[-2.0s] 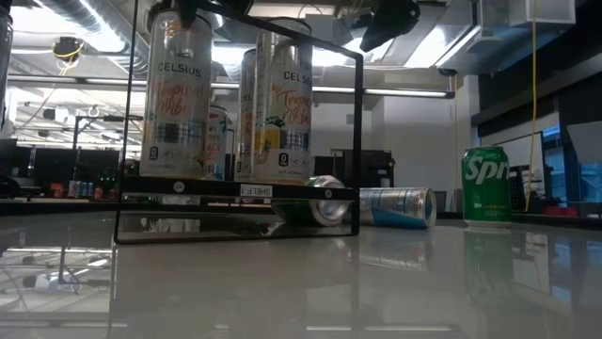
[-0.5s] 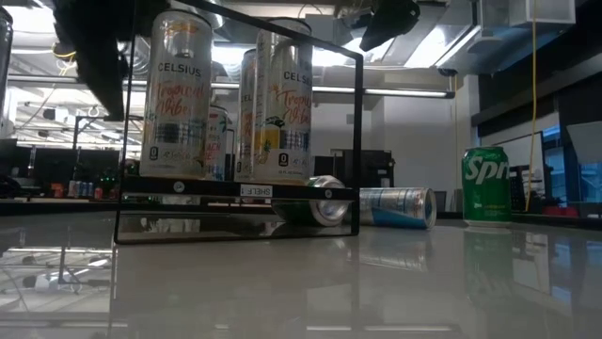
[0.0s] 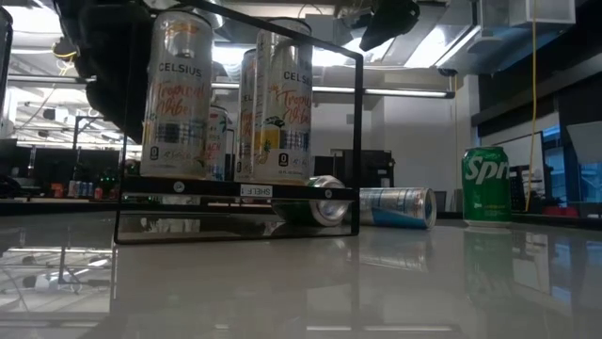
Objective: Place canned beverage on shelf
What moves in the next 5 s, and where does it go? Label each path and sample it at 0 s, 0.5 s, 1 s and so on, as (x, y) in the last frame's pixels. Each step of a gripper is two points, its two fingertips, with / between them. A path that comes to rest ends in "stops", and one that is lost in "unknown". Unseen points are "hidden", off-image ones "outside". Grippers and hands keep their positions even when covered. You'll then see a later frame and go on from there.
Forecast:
Celsius Tropical Vibe can: (179, 95) (195, 94) (212, 92) (218, 93) (223, 93) stops
robot's left gripper: (145, 142)/(153, 124) (161, 146)/(171, 122) (171, 152)/(180, 126) (188, 149)/(204, 128) (173, 145)/(184, 122) (160, 127)/(165, 94) (160, 127)/(165, 94) (162, 126)/(167, 93) (162, 126)/(167, 93) (162, 126)/(168, 93) (167, 120)/(169, 82)
robot's right gripper: (382, 16)/(364, 52) (382, 16)/(364, 52) (381, 15)/(363, 51) (381, 15)/(363, 51) outside/(349, 38) outside outside outside outside/(222, 21) outside/(230, 33) outside/(232, 35)

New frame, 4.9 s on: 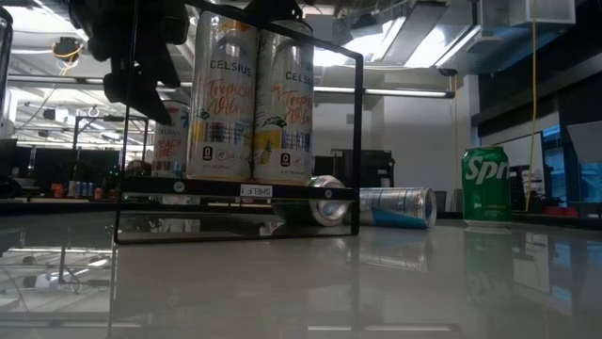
robot's left gripper: (170, 122)/(176, 87) (174, 76)/(169, 14) (219, 8)/outside (226, 25)/outside (229, 36)/outside (230, 49)/(227, 10) (229, 51)/(228, 11) (228, 48)/(227, 19) (226, 43)/(220, 14) (226, 43)/(215, 12) (226, 44)/(214, 13)
robot's right gripper: outside/(232, 35) outside/(249, 21) outside/(299, 12) stops

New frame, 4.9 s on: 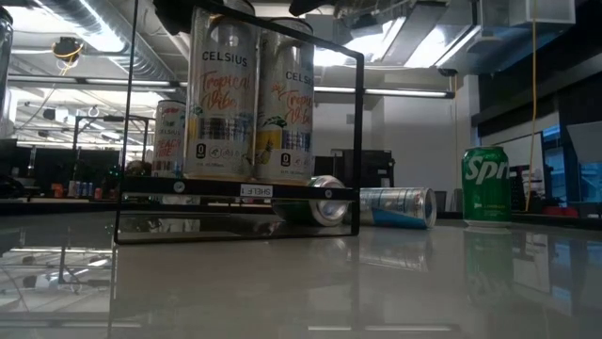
robot's left gripper: (226, 43)/(214, 12) (221, 41)/(205, 2) (222, 43)/(208, 5) (223, 44)/outside outside outside stops
robot's right gripper: outside/(296, 16) outside/(296, 16) outside/(296, 16) outside/(305, 14) outside outside outside outside outside outside outside

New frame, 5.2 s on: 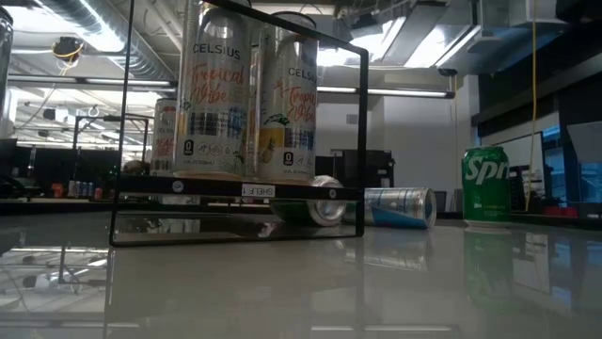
robot's right gripper: outside outside outside outside/(547, 24) outside outside outside outside outside outside outside

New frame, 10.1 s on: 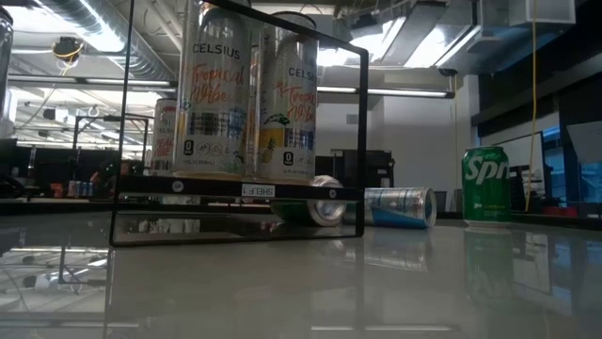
Celsius Tropical Vibe can: hidden (150, 41) (152, 54) (158, 68) (167, 79) (173, 83) (174, 84) (173, 84) (172, 83) (172, 78) (176, 73)
robot's left gripper: outside (196, 36)/(189, 2) (183, 72)/(173, 51) (192, 83)/(183, 65) (201, 92)/(193, 75) (207, 96)/(201, 80) (207, 97)/(200, 80) (207, 96)/(200, 80) (207, 96)/(199, 79) (207, 93)/(199, 75) (215, 84)/(208, 66)
robot's right gripper: outside outside outside outside outside outside outside/(231, 8) outside/(211, 26) (193, 8)/(202, 49) (195, 12)/(203, 52) (188, 20)/(196, 57)

